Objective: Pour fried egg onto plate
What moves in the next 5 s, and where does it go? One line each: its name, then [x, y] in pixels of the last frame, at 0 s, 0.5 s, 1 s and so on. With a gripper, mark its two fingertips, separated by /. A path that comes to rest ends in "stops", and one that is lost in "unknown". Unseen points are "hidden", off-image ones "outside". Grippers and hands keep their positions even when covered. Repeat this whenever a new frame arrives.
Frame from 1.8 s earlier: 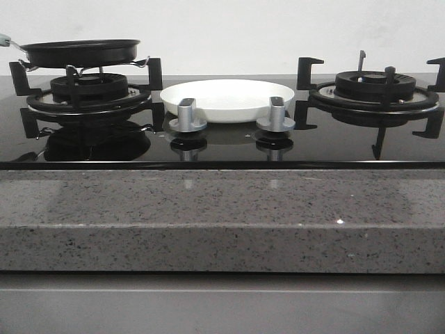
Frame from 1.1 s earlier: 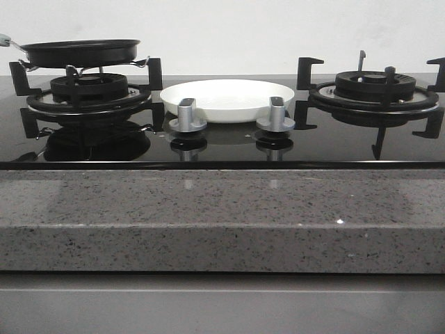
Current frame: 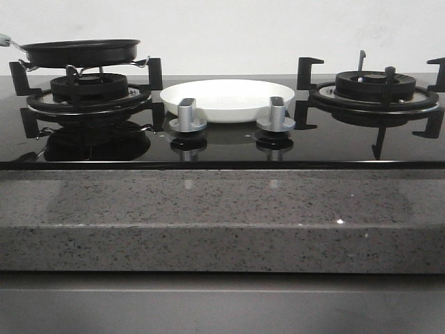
white plate: [227, 100] [227, 100] [227, 100] [227, 100] [227, 100] [227, 100] [227, 100] [227, 100] [227, 100] [231, 98] [213, 38]
robot's right gripper: outside outside outside outside outside outside/[363, 10] [304, 61]/[330, 67] [288, 80]/[311, 85] [291, 94]/[302, 96] [293, 88]/[295, 88] [283, 36]/[285, 36]

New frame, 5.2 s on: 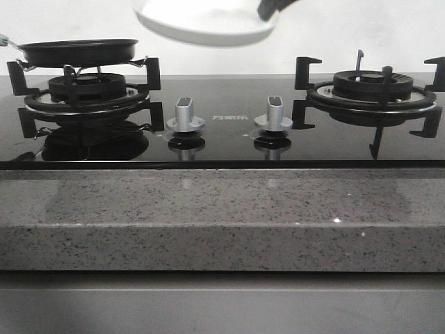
white plate: [206, 15] [212, 45] [218, 74] [225, 103] stops
robot's left gripper: outside outside outside outside outside outside outside outside/[4, 10] [2, 42]/[15, 3] [10, 28]/[16, 2] [10, 32]/[15, 14]
robot's right gripper: [276, 13]/[277, 13] outside [310, 12]/[312, 13] [310, 78]/[313, 79] stops

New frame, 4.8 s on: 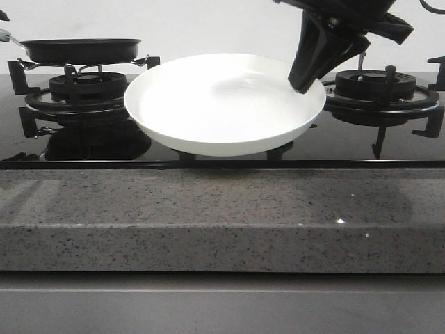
small black frying pan: [80, 51] [79, 51] [81, 47] [77, 1] [140, 2] [189, 8] [205, 10] [165, 4] [122, 9] [97, 33] [80, 49]
fried egg: hidden [83, 52] [85, 47] hidden [161, 9] [186, 16] [207, 38] [218, 83] [223, 113] stops
robot's left gripper: [11, 25]/[15, 5] [11, 30]/[14, 19] [12, 15]/[14, 6] outside outside outside outside outside outside outside [12, 19]/[14, 10]

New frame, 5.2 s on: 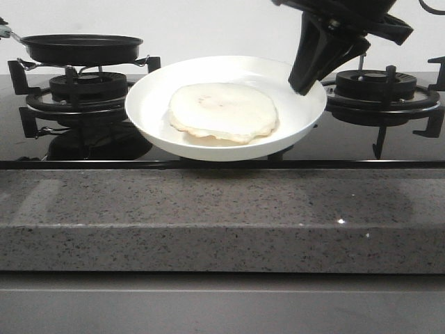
white plate: [226, 109] [226, 109] [226, 109] [226, 109] [226, 109] [226, 109] [228, 106] [230, 104] stops
fried egg: [223, 113] [223, 113] [223, 113] [223, 113] [223, 113] [223, 113] [224, 108] [225, 103] [226, 99] stops
robot's left gripper: [12, 19]/[14, 10] outside outside outside outside outside outside outside outside outside outside
robot's right gripper: [311, 80]/[313, 81] [311, 80]/[313, 81] [311, 80]/[313, 81] [311, 80]/[313, 81] [311, 80]/[313, 81] [311, 80]/[313, 81] [306, 19]/[309, 20] [307, 67]/[309, 68] [295, 74]/[308, 79] outside outside

